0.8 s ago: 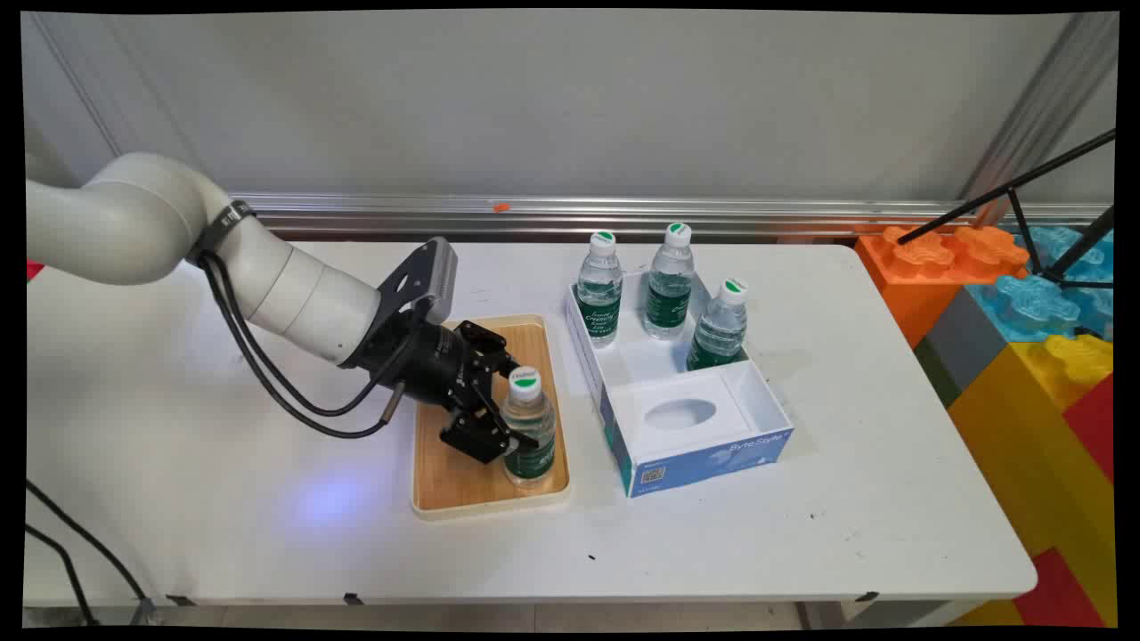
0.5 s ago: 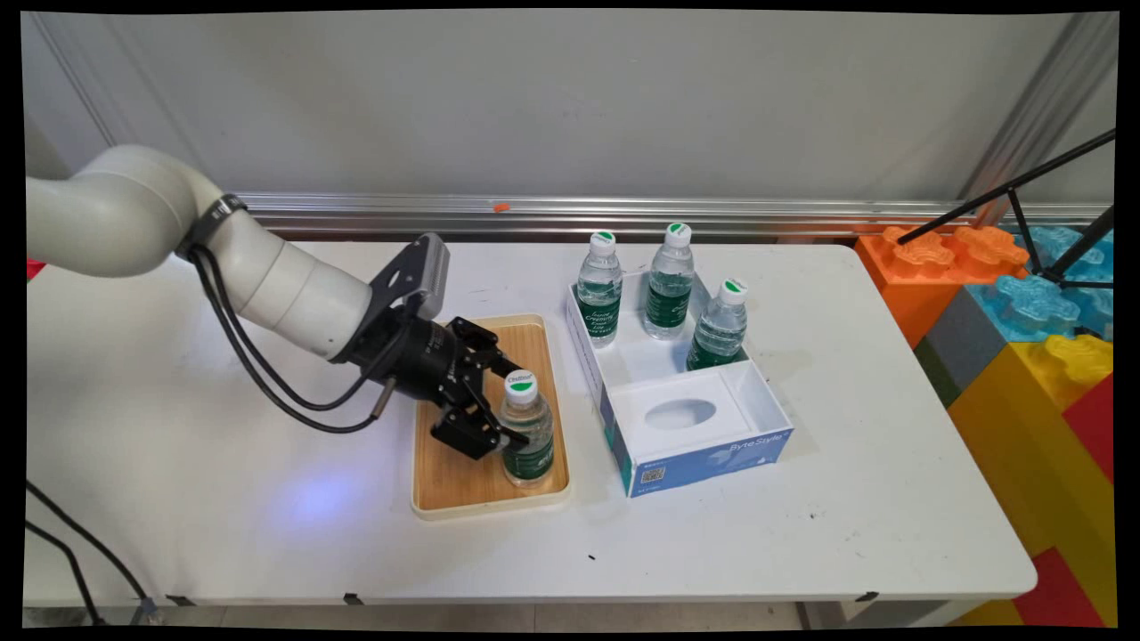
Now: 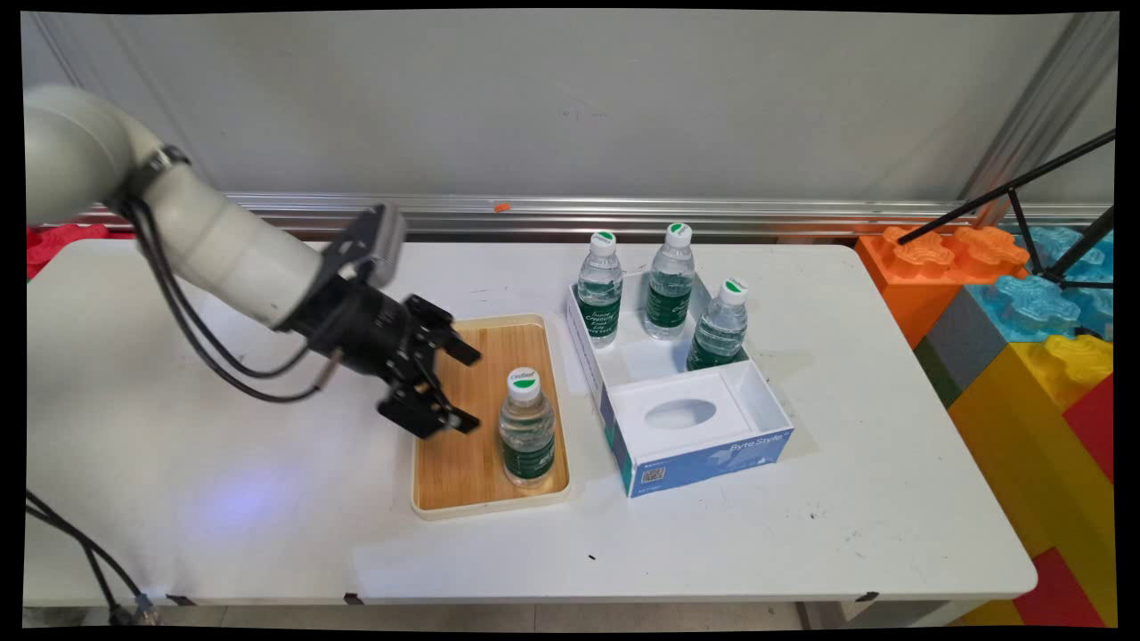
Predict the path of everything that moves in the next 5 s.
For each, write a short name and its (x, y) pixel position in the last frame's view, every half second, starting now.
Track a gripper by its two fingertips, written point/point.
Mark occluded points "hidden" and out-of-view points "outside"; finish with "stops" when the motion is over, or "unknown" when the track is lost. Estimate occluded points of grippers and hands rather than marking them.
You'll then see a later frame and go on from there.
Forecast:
water bottle with green label: (598, 292) (598, 292) (598, 292) (598, 292) (598, 292) (598, 292) (598, 292) (598, 292) (597, 291) (596, 274) (595, 242)
black robot gripper: (476, 426)/(477, 358) (456, 353)/(452, 291) (478, 298)/(468, 243) (522, 268)/(514, 216) (556, 272)/(555, 220) (578, 291)/(581, 240) (598, 297)/(600, 249) (613, 295)/(611, 251) (616, 291)/(612, 255) (615, 272)/(610, 239) (616, 237)/(609, 205)

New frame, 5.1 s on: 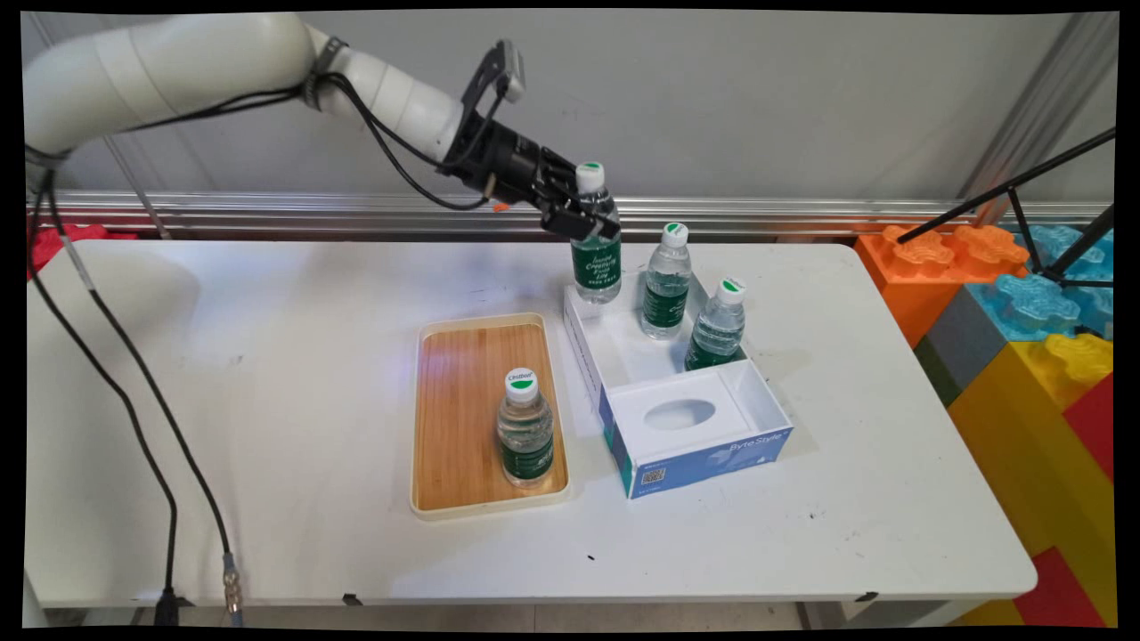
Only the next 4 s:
water bottle with green label: (595, 237) (562, 218) (499, 251) (490, 312) (472, 360) (460, 385) stops
black robot gripper: (616, 231)/(609, 199) (585, 211)/(577, 180) (522, 244)/(515, 212) (510, 308)/(503, 272) (493, 358)/(488, 320) (479, 387)/(476, 346) (477, 392)/(480, 350) (473, 397)/(481, 354) (470, 399)/(479, 356)

